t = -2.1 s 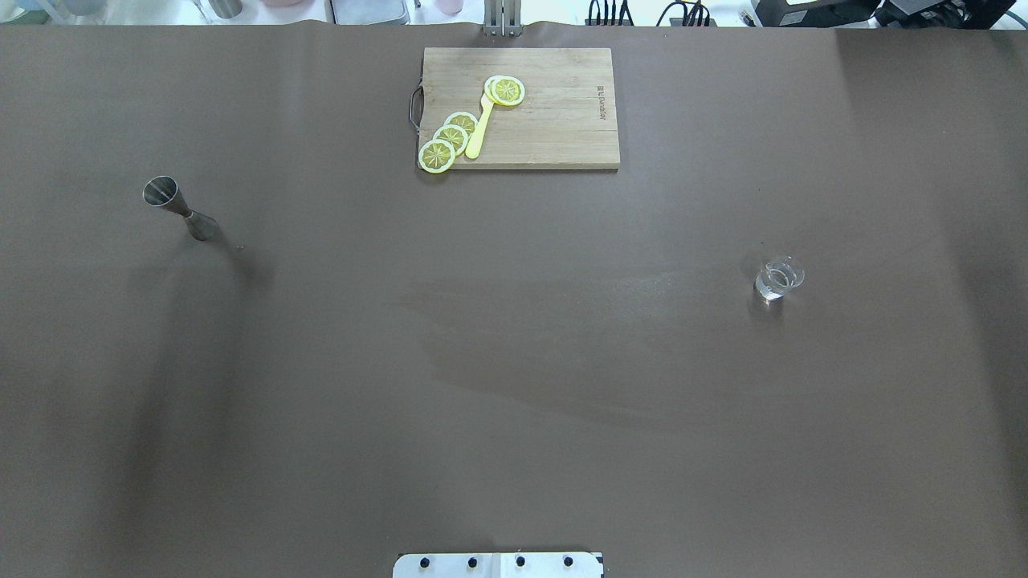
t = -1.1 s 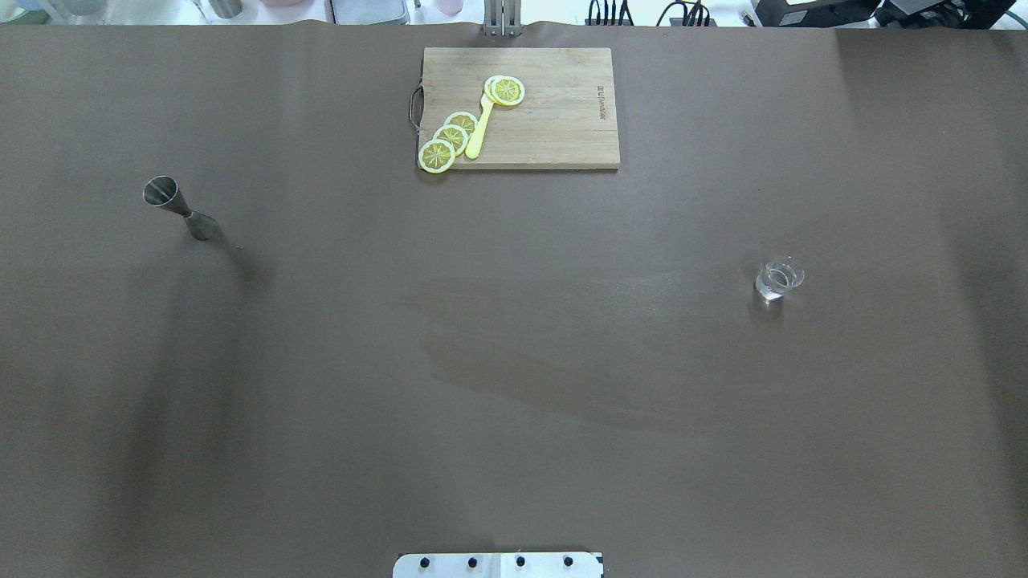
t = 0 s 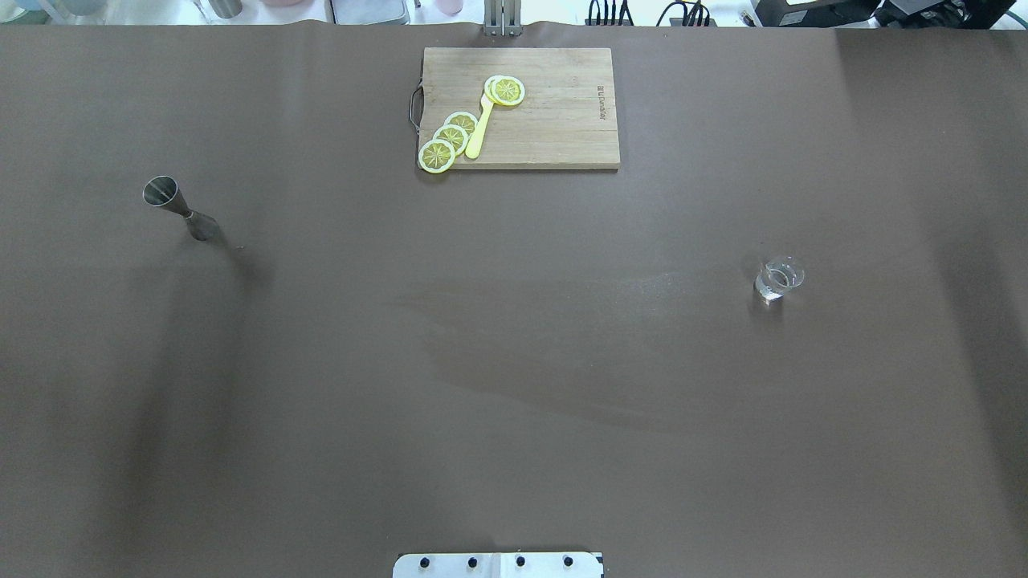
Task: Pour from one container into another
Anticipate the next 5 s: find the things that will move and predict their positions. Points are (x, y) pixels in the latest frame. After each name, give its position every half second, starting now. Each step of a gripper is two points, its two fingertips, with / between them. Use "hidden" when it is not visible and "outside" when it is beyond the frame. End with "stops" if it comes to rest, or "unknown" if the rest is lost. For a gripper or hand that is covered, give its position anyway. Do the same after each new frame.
robot's right gripper: outside outside outside outside outside outside outside outside outside (1021, 199)/outside (1008, 191)/outside

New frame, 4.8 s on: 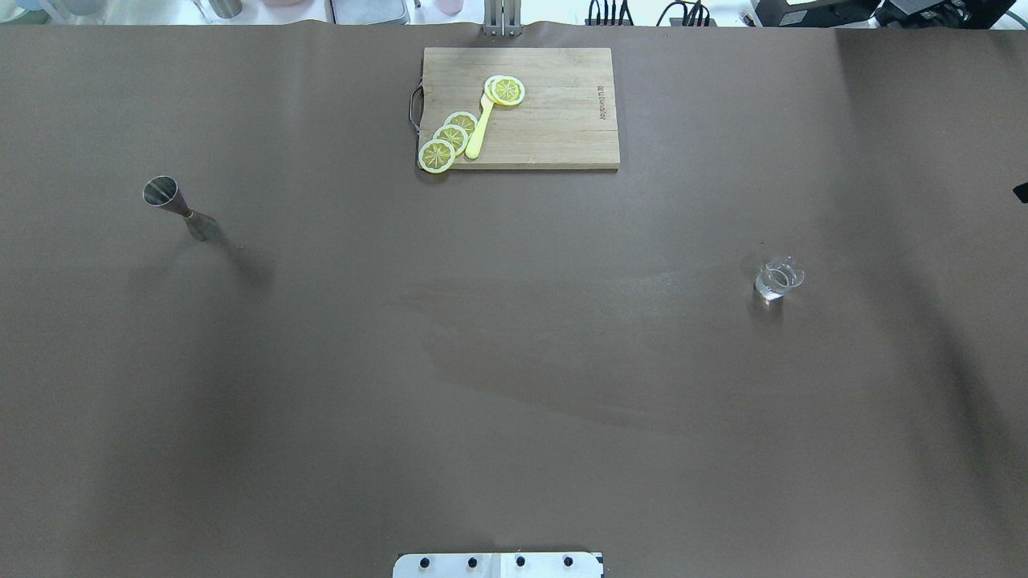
robot's left gripper: outside outside outside/(34, 269) (42, 297)/(117, 280) (69, 291)/(141, 277) (72, 291)/(141, 288) (66, 238)/(141, 240) (98, 222)/(173, 225) (122, 253)/(190, 252) (159, 260)/(221, 253) (166, 251)/(227, 242)
robot's right gripper: (1019, 196)/outside (962, 176)/(998, 131) (900, 175)/(926, 122) (907, 209)/(925, 153) (940, 259)/(952, 201) (960, 293)/(967, 233) (963, 312)/(962, 252) (922, 290)/(927, 234) (873, 288)/(886, 235) (849, 278)/(865, 227) (815, 295)/(829, 245)

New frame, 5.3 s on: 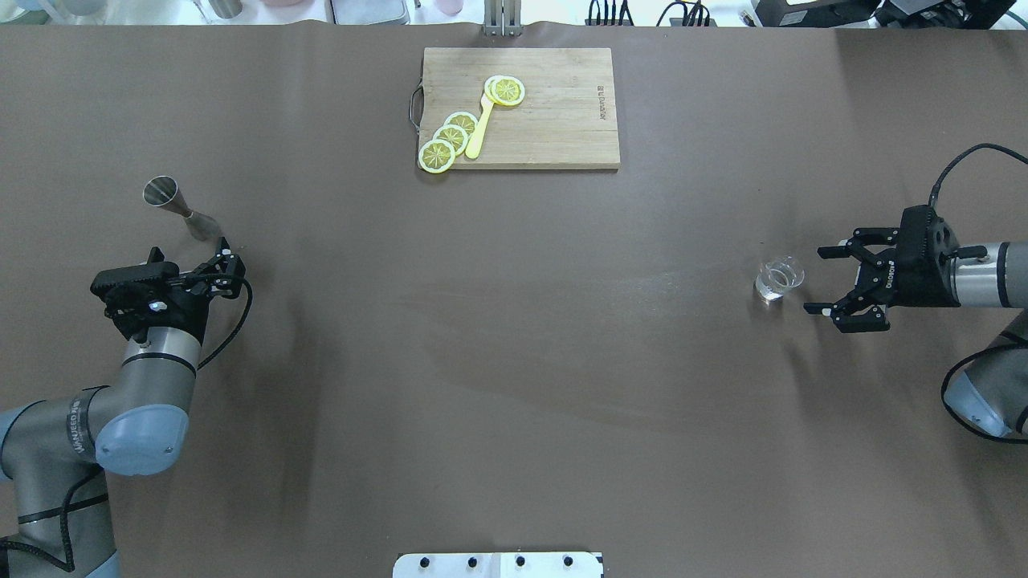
robot's left gripper: (163, 250)/(224, 241) (151, 259)/(211, 249) (157, 258)/(216, 247) (149, 248)/(209, 238) (148, 242)/(208, 231) (150, 227)/(209, 214) (157, 216)/(217, 203) (154, 217)/(214, 204) (162, 219)/(219, 206) (165, 217)/(217, 204) (166, 212)/(213, 200)
robot's right gripper: (805, 305)/(818, 254) (799, 307)/(812, 258) (791, 303)/(805, 254) (782, 294)/(797, 246) (778, 288)/(797, 243) (767, 297)/(787, 253) (764, 295)/(785, 252) (764, 286)/(789, 245) (758, 291)/(783, 252) (752, 293)/(777, 255) (752, 284)/(768, 261)

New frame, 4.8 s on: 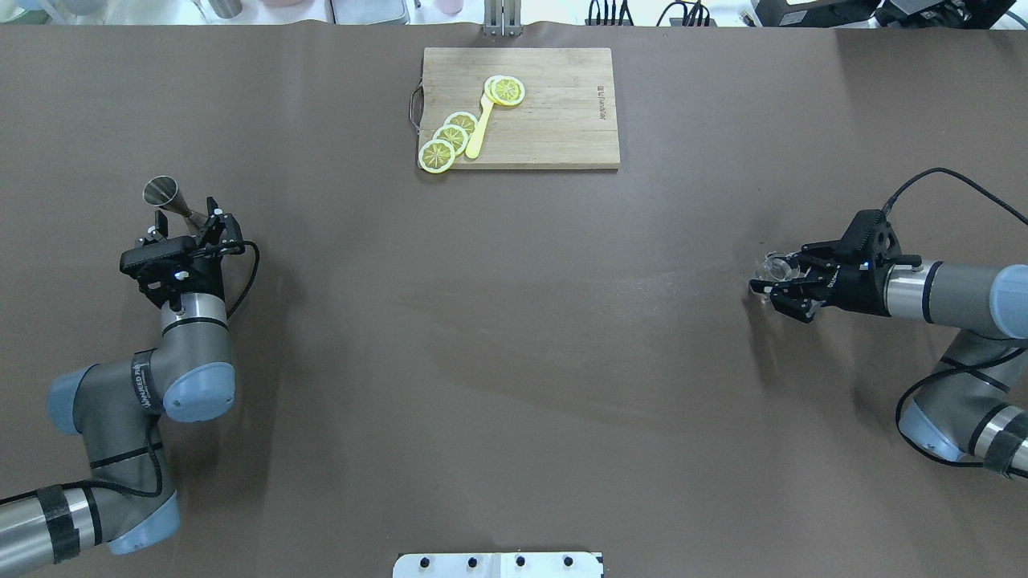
steel double-cone jigger: (182, 209) (177, 206) (146, 159) (155, 129) (238, 114) (326, 138) (397, 188) (463, 235) (463, 255) (461, 258) (473, 272)
small clear glass cup: (776, 273) (776, 273) (776, 273) (778, 273) (792, 266) (804, 251) (811, 232) (816, 214) (797, 206) (777, 214) (765, 220)
robot's left gripper: (165, 214)/(215, 201) (171, 205)/(199, 197) (145, 163)/(161, 159) (146, 132)/(164, 130) (228, 122)/(244, 124) (351, 160)/(365, 166) (441, 211)/(453, 219) (464, 244)/(475, 254) (466, 263)/(475, 274) (463, 262)/(472, 274) (474, 279)/(482, 291)
robot's right gripper: (751, 286)/(768, 260) (755, 284)/(771, 261) (755, 282)/(769, 261) (756, 285)/(769, 262) (773, 279)/(782, 253) (785, 266)/(793, 239) (789, 241)/(797, 214) (796, 230)/(804, 202) (776, 224)/(782, 194) (756, 234)/(757, 203) (748, 242)/(746, 209)

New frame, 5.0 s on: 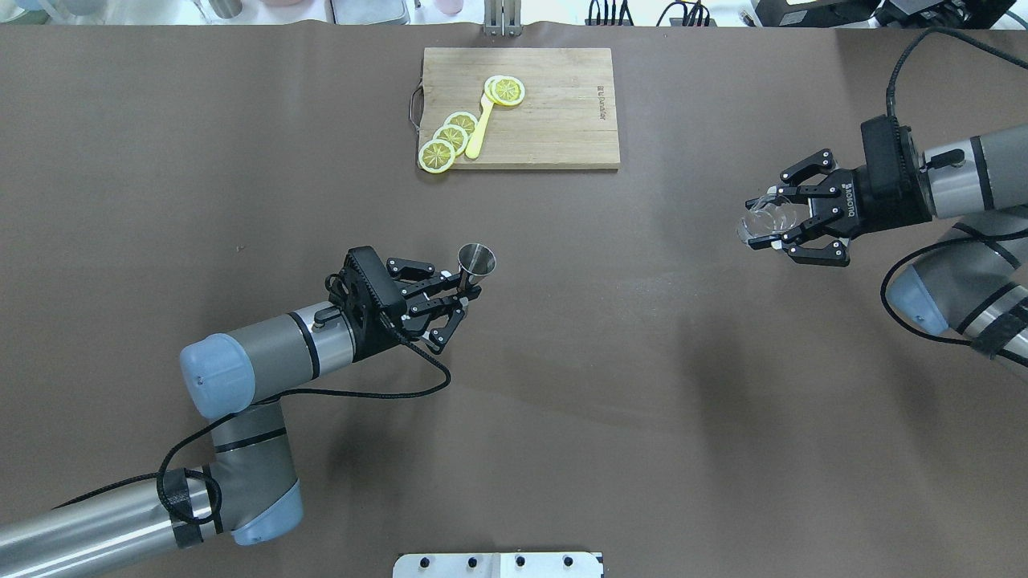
steel double-cone jigger: (472, 271) (495, 276) (504, 275) (505, 274) (506, 273) stops
small clear glass cup: (766, 222) (752, 194) (704, 187) (651, 198) (613, 213) (577, 228) (571, 244) (560, 255) (554, 257) (552, 252) (552, 249)
robot's left gripper: (473, 278)/(481, 290) (496, 280)/(504, 293) (505, 279)/(513, 292) (504, 279)/(512, 291) (507, 277)/(515, 290) stops
robot's right gripper: (748, 242)/(746, 209) (736, 217)/(734, 183) (692, 213)/(689, 177) (631, 232)/(628, 195) (589, 248)/(587, 210) (570, 258)/(568, 220) (571, 273)/(566, 235) (563, 285)/(555, 247) (559, 284)/(552, 247) stops

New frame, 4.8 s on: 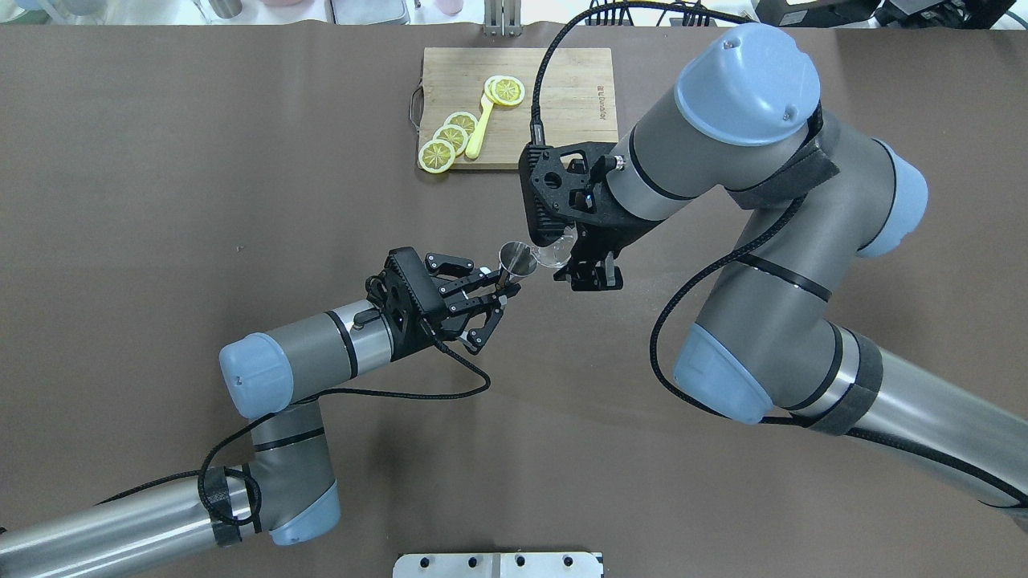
small clear glass cup: (553, 250) (551, 245) (549, 238) (545, 230) (542, 230) (540, 230) (543, 232) (547, 234) (549, 239) (549, 247) (549, 253)
robot's right gripper: (560, 277)/(553, 240) (563, 274)/(555, 238) (556, 267)/(548, 231) (556, 258)/(548, 222) (555, 254)/(548, 218) (553, 257)/(546, 221) (556, 261)/(548, 225) (561, 260)/(553, 224) (567, 263)/(558, 227) (569, 270)/(559, 234) (573, 274)/(562, 238)

